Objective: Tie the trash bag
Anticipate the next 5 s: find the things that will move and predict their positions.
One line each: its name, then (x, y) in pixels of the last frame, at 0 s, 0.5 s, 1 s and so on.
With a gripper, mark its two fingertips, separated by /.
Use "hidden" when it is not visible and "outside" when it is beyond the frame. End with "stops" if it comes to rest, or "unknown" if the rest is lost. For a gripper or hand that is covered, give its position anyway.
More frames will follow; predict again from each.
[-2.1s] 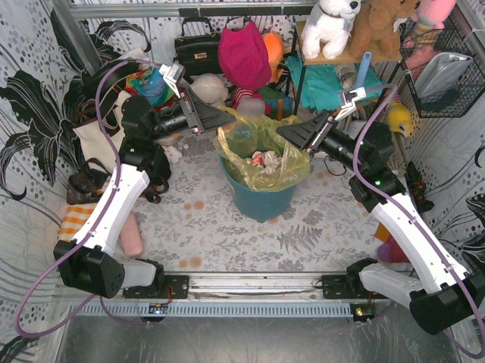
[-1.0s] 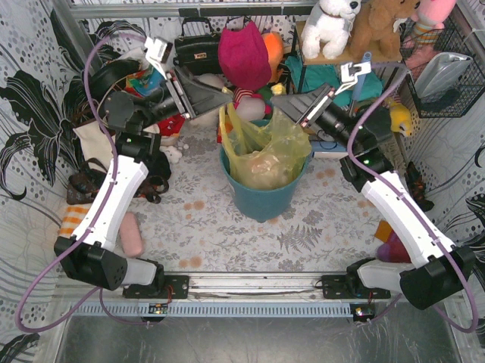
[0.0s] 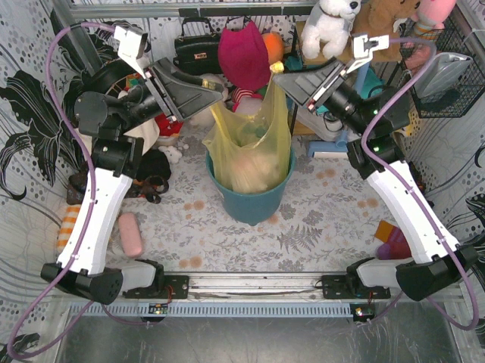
yellow trash bag: (249, 141) (247, 143) (246, 145) (247, 141) (242, 130) (241, 129) (242, 129) (240, 126) (240, 122) (234, 115) (233, 119)
teal trash bin: (251, 177) (251, 177) (250, 177) (245, 174) (242, 168) (241, 164) (242, 162) (242, 162) (242, 157) (238, 154) (236, 156)
robot's left gripper: (220, 85)/(219, 93) (221, 102)/(224, 105) (222, 100)/(224, 103) (222, 69)/(225, 72) (216, 53)/(218, 54) (212, 89)/(216, 90) (207, 54)/(211, 57) (207, 62)/(213, 62) (203, 70)/(208, 71) (200, 49)/(205, 50) (205, 79)/(211, 78)
robot's right gripper: (274, 75)/(276, 72) (262, 96)/(266, 94) (252, 85)/(253, 83) (276, 67)/(277, 64) (263, 47)/(265, 46) (260, 75)/(261, 75) (261, 38)/(262, 37) (253, 51)/(254, 51) (255, 60)/(256, 60) (256, 34)/(256, 34) (251, 65)/(253, 66)

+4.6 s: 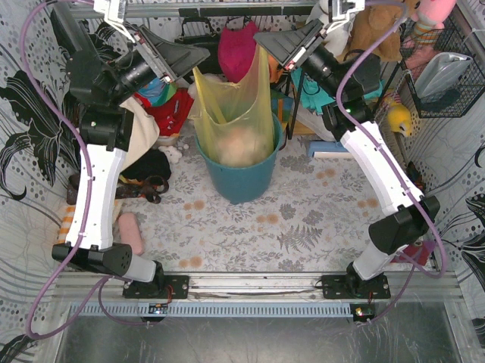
yellow trash bag: (234, 114) (233, 120) (232, 126) stops
robot's left gripper: (200, 49)/(204, 50) (205, 79)/(211, 78) (182, 82)/(196, 84) (207, 93)/(208, 96) (245, 120)/(255, 129) (244, 109)/(261, 121) (239, 95)/(258, 110) (244, 90)/(264, 102) (244, 69)/(266, 80) (261, 69)/(264, 71) (263, 70)/(263, 70)
robot's right gripper: (256, 34)/(256, 34) (251, 65)/(252, 66) (256, 66)/(262, 64) (265, 55)/(272, 50) (258, 53)/(264, 48) (258, 53)/(262, 50) (256, 56)/(256, 56) (258, 53)/(258, 53) (261, 62)/(261, 62) (260, 65)/(260, 65) (265, 57)/(273, 48)

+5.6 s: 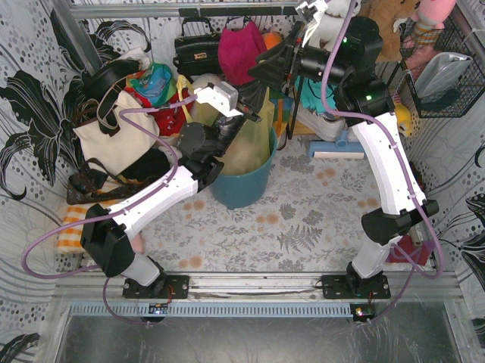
robot's left gripper: (266, 73)/(266, 73) (265, 73)/(265, 73) (264, 73)/(264, 73) (264, 73)/(264, 73) (255, 65)/(271, 74) (251, 63)/(268, 72) (257, 62)/(265, 66) (263, 65)/(263, 65) (269, 85)/(269, 85) (269, 97)/(269, 97) (262, 117)/(262, 117)
robot's right gripper: (249, 70)/(255, 59) (258, 75)/(265, 63) (260, 68)/(261, 66) (261, 62)/(261, 62) (260, 61)/(260, 61) (261, 63)/(261, 63) (261, 65)/(261, 65) (262, 67)/(263, 66) (258, 61)/(263, 51) (224, 74)/(226, 61) (198, 95)/(200, 72)

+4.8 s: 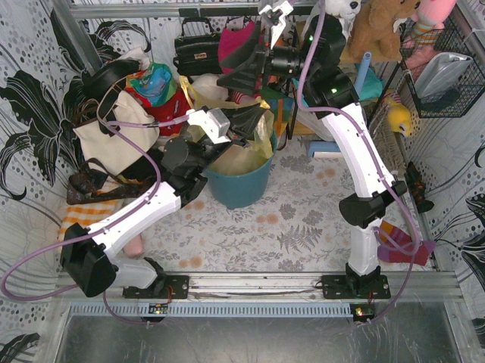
robot's left gripper: (266, 102)/(266, 102) (262, 123)/(262, 123) (262, 126)/(262, 126) (262, 126)/(262, 126) (262, 126)/(262, 126) (259, 119)/(259, 119) (253, 109)/(253, 109) (247, 104)/(247, 104) (239, 99)/(239, 99) stops
robot's right gripper: (217, 80)/(220, 64) (194, 94)/(196, 70) (184, 93)/(186, 71) (182, 85)/(183, 75) (181, 76)/(181, 76) (190, 69)/(190, 69) (224, 73)/(224, 73) (249, 92)/(249, 92) (254, 113)/(254, 113) (236, 140)/(236, 140) (224, 136)/(224, 136)

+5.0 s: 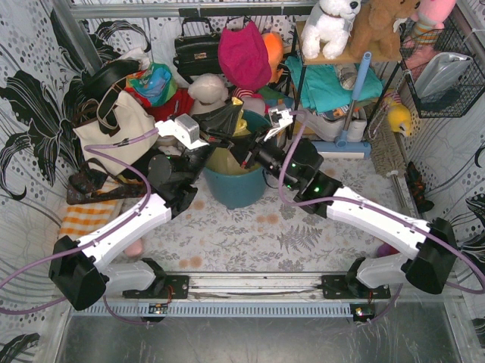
robot's left gripper: (240, 99)/(240, 99) (240, 100)/(240, 100) (241, 100)/(241, 100) (245, 103)/(245, 103) (221, 99)/(240, 111) (194, 102)/(208, 104) (196, 115)/(207, 121) (175, 112)/(188, 115) (242, 115)/(247, 123) (213, 107)/(224, 111) (190, 124)/(203, 123)
robot's right gripper: (223, 139)/(223, 139) (233, 126)/(233, 126) (235, 128)/(235, 128) (225, 128)/(225, 128) (230, 122)/(230, 122) (232, 121)/(232, 121) (230, 124)/(230, 124) (229, 125)/(229, 125) (228, 126)/(228, 126) stops

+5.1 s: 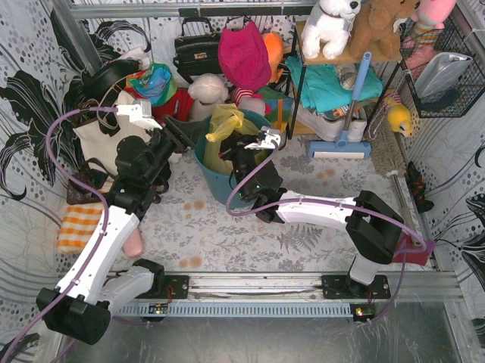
robot's left gripper: (194, 123)/(206, 122) (219, 131)/(221, 131) (223, 144)/(223, 144) (226, 156)/(228, 157) (197, 118)/(212, 124) (211, 100)/(227, 104) (224, 123)/(225, 123) (219, 127)/(219, 127) (210, 106)/(221, 107) (224, 114)/(230, 112) (223, 120)/(223, 120)
robot's right gripper: (225, 125)/(225, 125) (225, 125)/(225, 125) (231, 118)/(231, 118) (237, 119)/(237, 119) stops

